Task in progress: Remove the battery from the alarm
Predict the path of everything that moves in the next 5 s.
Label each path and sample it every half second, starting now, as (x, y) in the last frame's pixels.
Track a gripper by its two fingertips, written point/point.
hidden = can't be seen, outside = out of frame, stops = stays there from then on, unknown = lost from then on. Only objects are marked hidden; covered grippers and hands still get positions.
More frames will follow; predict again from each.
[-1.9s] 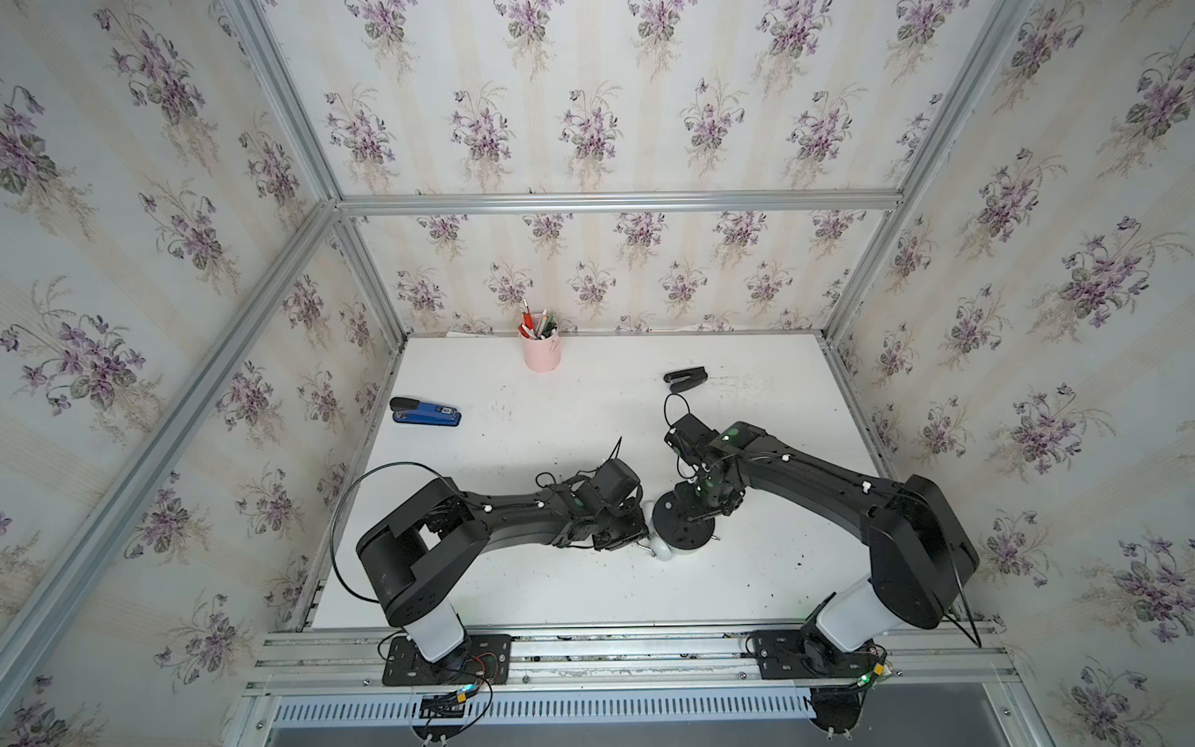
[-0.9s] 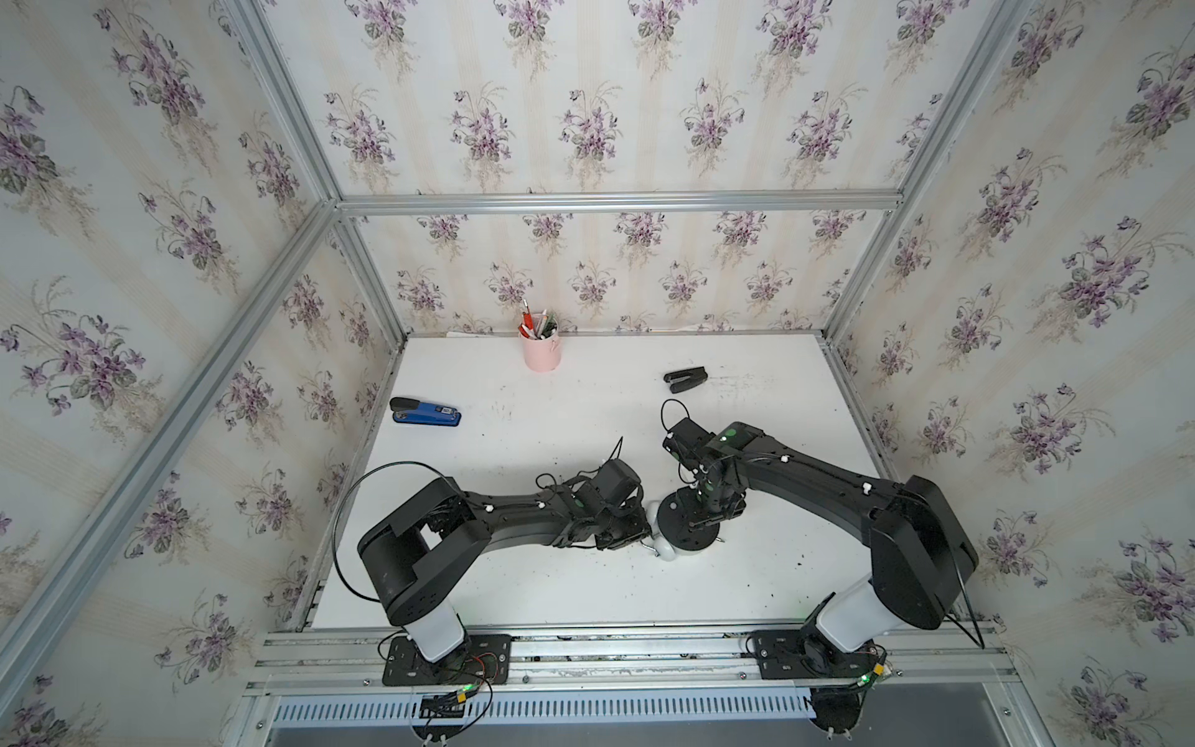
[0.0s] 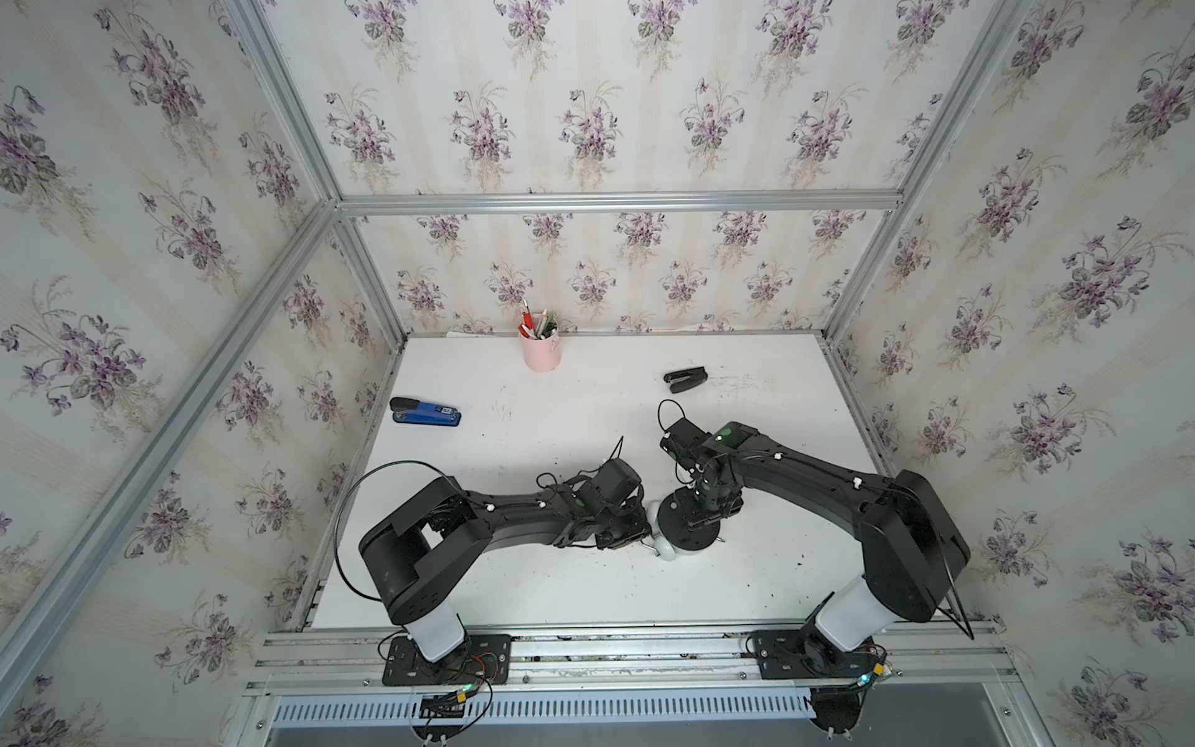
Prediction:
robot's right gripper: (690, 524)/(713, 515) (691, 523)/(715, 514) (693, 522)/(718, 511) (693, 527)/(714, 519) (693, 523)/(716, 514) (695, 525)/(718, 516) (695, 526)/(721, 517) (695, 526)/(715, 520) (699, 524)/(716, 520) (690, 500)/(691, 500) (686, 503)/(687, 502)

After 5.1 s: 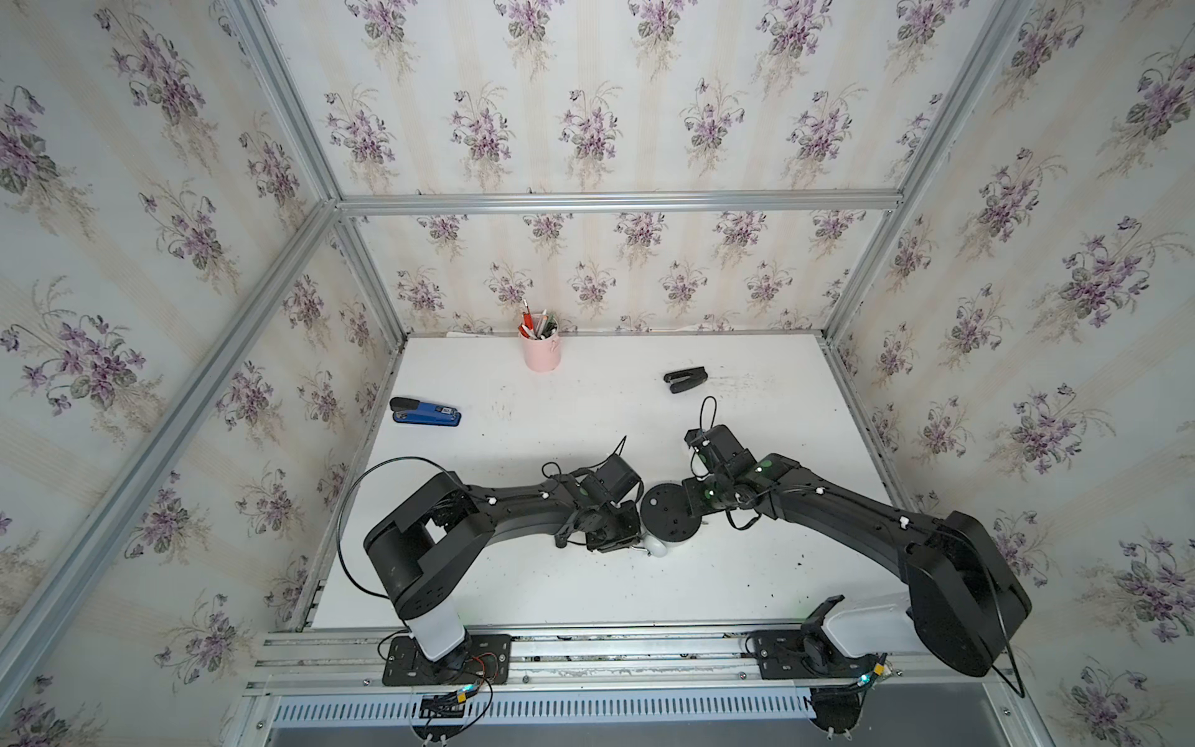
white alarm clock with black back: (668, 515) (667, 530) (667, 536) (691, 532) stops
small black battery cover: (685, 514) (683, 529) (685, 534) (713, 532) (713, 532) (713, 532) (726, 529) (738, 484) (730, 473) stops
robot's left gripper: (630, 543)/(640, 540) (624, 546)/(633, 543) (620, 544)/(629, 542) (638, 530)/(647, 528) (637, 523)/(647, 521) (633, 525)/(644, 523) (634, 525)/(644, 522) (632, 524)/(642, 521) (628, 511)/(640, 508) (613, 528)/(625, 525) (626, 564)/(634, 563)
robot's right gripper: (685, 504)/(687, 504) (685, 523)/(686, 523) (663, 525)/(664, 525) (666, 518)/(667, 518) (711, 528)/(733, 533) (720, 539)/(740, 547) (720, 528)/(728, 533) (728, 490)/(729, 491) (745, 466)/(747, 465) (718, 463)/(750, 455) (733, 538)/(740, 540)

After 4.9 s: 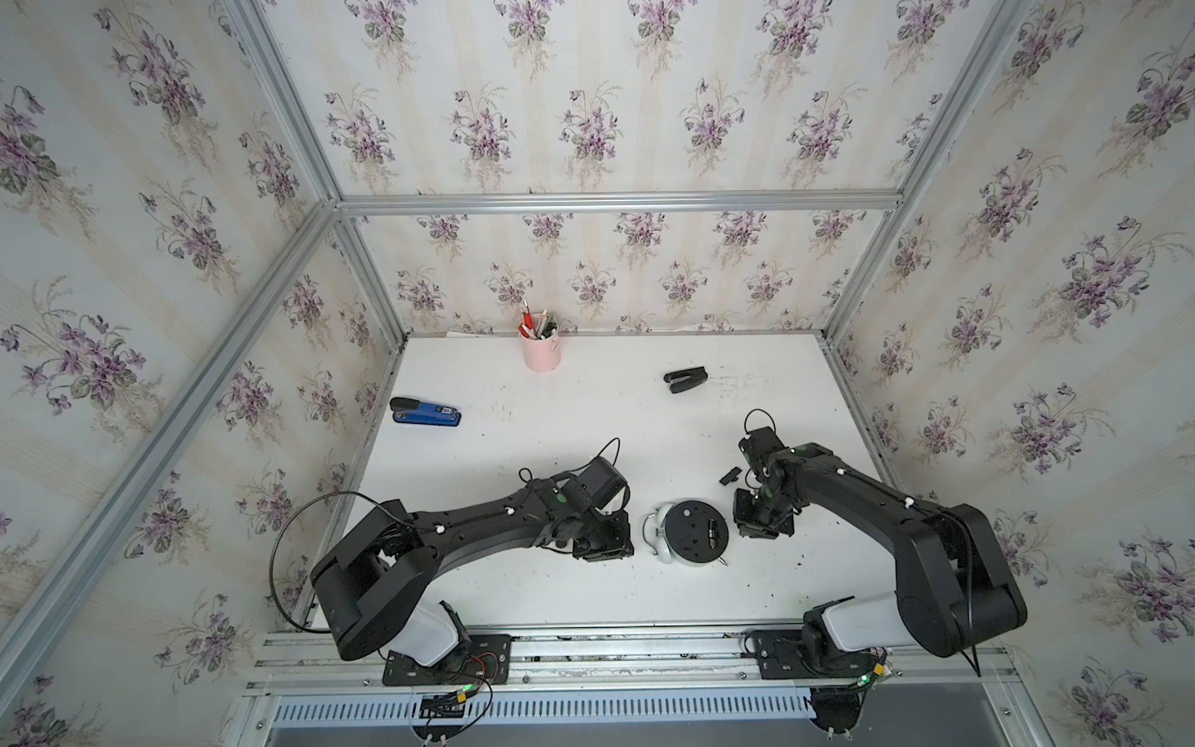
white alarm clock with black back: (691, 532) (675, 530) (650, 502) stops
orange-handled screwdriver: (560, 514) (560, 514) (560, 514) (560, 514) (560, 514) (560, 514) (559, 514) (568, 495) (587, 470) (591, 479) (595, 484)
robot's left gripper: (623, 554)/(633, 552) (625, 564)/(633, 562) (603, 501)/(612, 498) (604, 450)/(621, 445) (528, 522)/(558, 517) (531, 528)/(561, 525) (550, 534)/(575, 534) (559, 519)/(570, 520) (570, 505)/(581, 508) stops
robot's right gripper: (740, 532)/(749, 534) (709, 548)/(714, 550) (661, 550)/(671, 556) (691, 505)/(700, 511) (680, 505)/(681, 505) (670, 530)/(673, 531) (684, 512)/(687, 514) (677, 480)/(680, 482) (647, 416)/(656, 430) (611, 434)/(621, 445) (602, 456)/(611, 465)

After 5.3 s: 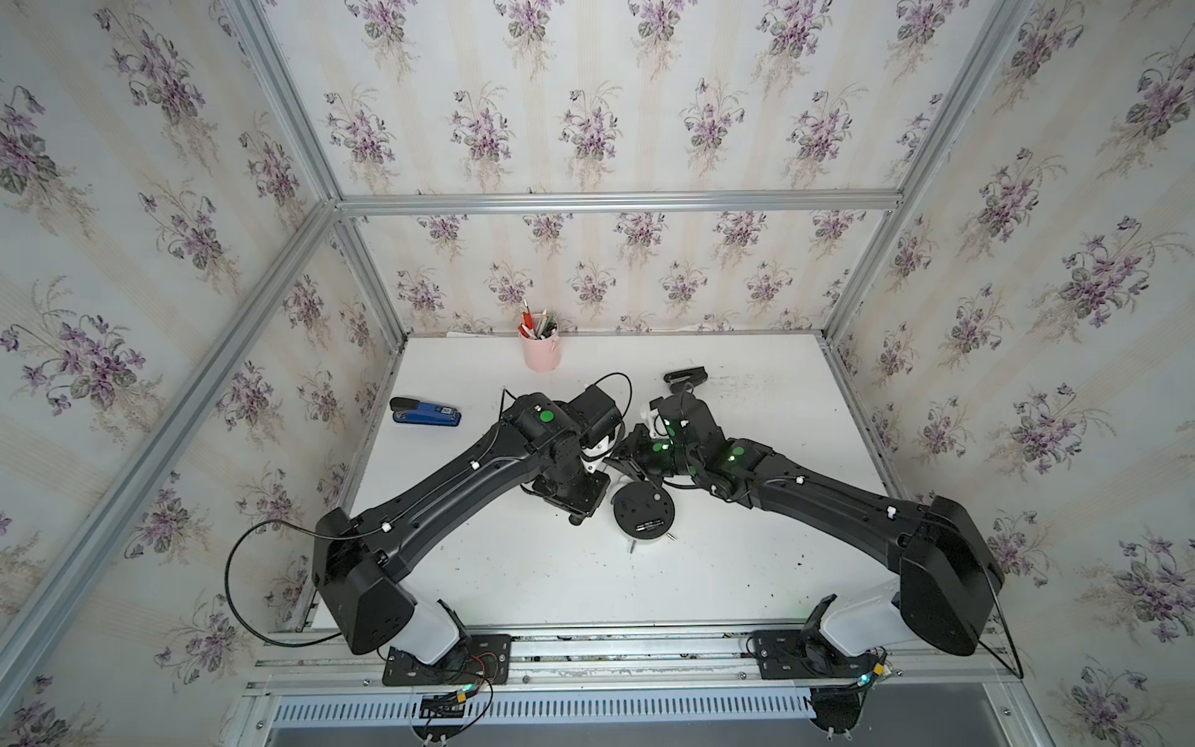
orange-handled screwdriver: (597, 486) (605, 472) (601, 451) (604, 454) (604, 460) (594, 486) (579, 534) hidden hidden hidden hidden
robot's left gripper: (580, 507)/(591, 512) (554, 479)/(600, 490) (585, 457)/(627, 467) (588, 460)/(616, 465) (603, 461)/(611, 462) (582, 492)/(591, 497) (586, 538)/(594, 545) (608, 522)/(615, 530) (614, 521)/(621, 528) (617, 523)/(624, 531) (608, 516)/(616, 524)
robot's right gripper: (602, 457)/(603, 458) (624, 447)/(624, 449) (618, 431)/(618, 432) (620, 433)/(620, 434) (619, 439)/(619, 441) (670, 407)/(677, 436) (677, 493)/(698, 507) (665, 493)/(685, 505) (657, 500)/(675, 510) stops

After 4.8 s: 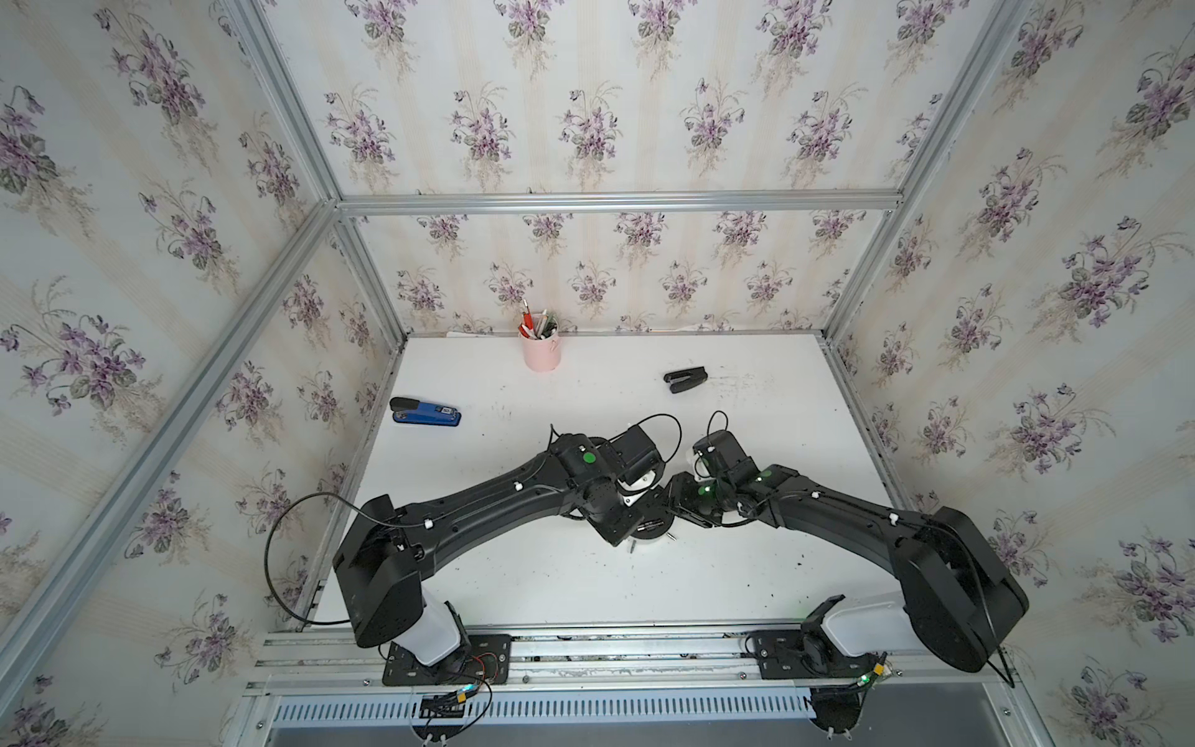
white alarm clock with black back: (642, 508) (637, 506) (622, 486) (620, 469) (620, 469) (620, 469) (620, 469) (615, 465) (610, 466) (606, 471) (602, 476)
robot's left gripper: (615, 522)/(622, 530) (582, 507)/(590, 514) (573, 491)/(581, 497) (589, 485)/(597, 490) (592, 480)/(600, 487) (590, 474)/(598, 479) (587, 477)/(595, 482) (584, 473)/(592, 478) (580, 477)/(587, 482) (571, 494)/(578, 499) (587, 497)/(593, 503)
robot's right gripper: (655, 502)/(674, 512) (652, 503)/(666, 511) (640, 471)/(651, 480) (638, 458)/(647, 469) (636, 455)/(652, 471) (641, 446)/(658, 456) (635, 457)/(646, 462) (640, 462)/(641, 462) (636, 458)/(637, 459) stops

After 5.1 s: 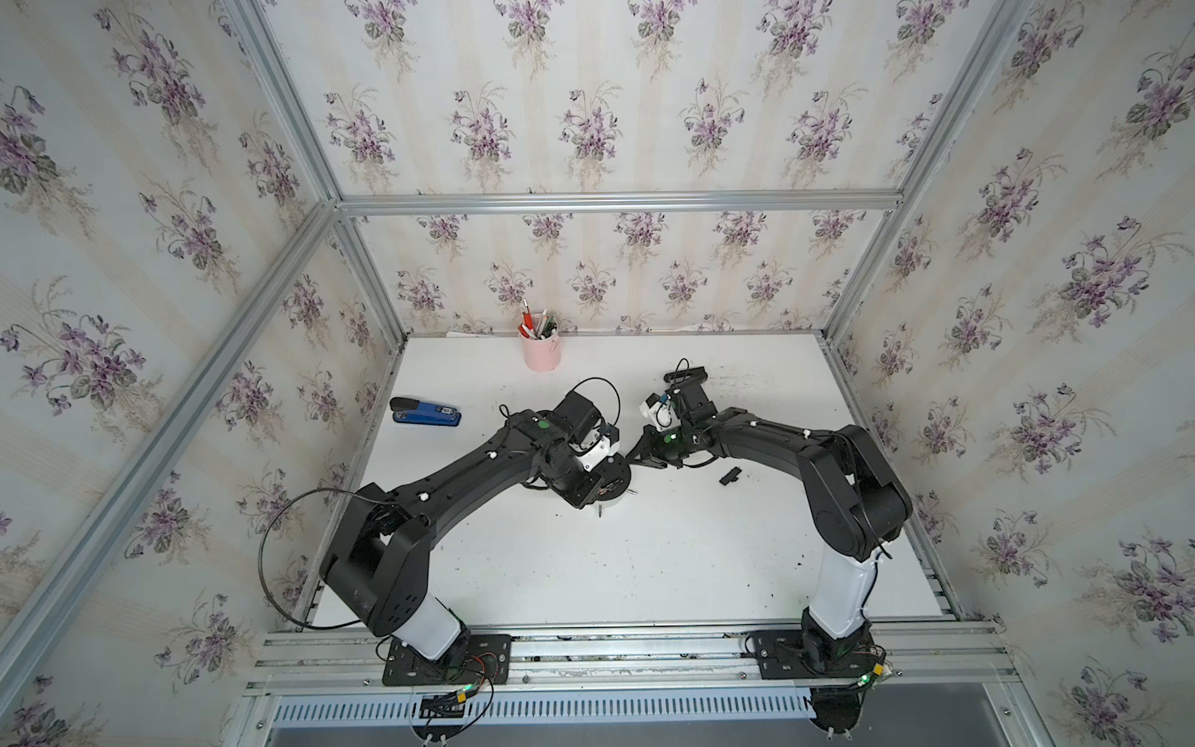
orange-handled screwdriver: (596, 489) hidden hidden hidden hidden hidden hidden hidden (565, 505) stops
robot's left gripper: (587, 495)/(594, 500) (565, 496)/(574, 501) (546, 547)/(556, 549) (548, 523)/(558, 522) (564, 487)/(573, 488) (552, 479)/(561, 480) (529, 498)/(539, 498) (538, 507)/(548, 507) (555, 512)/(564, 514) (552, 517)/(561, 520) (547, 516)/(556, 519)
robot's right gripper: (626, 461)/(627, 461) (626, 478)/(627, 478) (626, 416)/(626, 417) (600, 460)/(600, 460) (630, 501)/(631, 501) (646, 471)/(662, 478) (626, 483)/(635, 485) (619, 491)/(624, 492) (612, 486)/(629, 489) stops

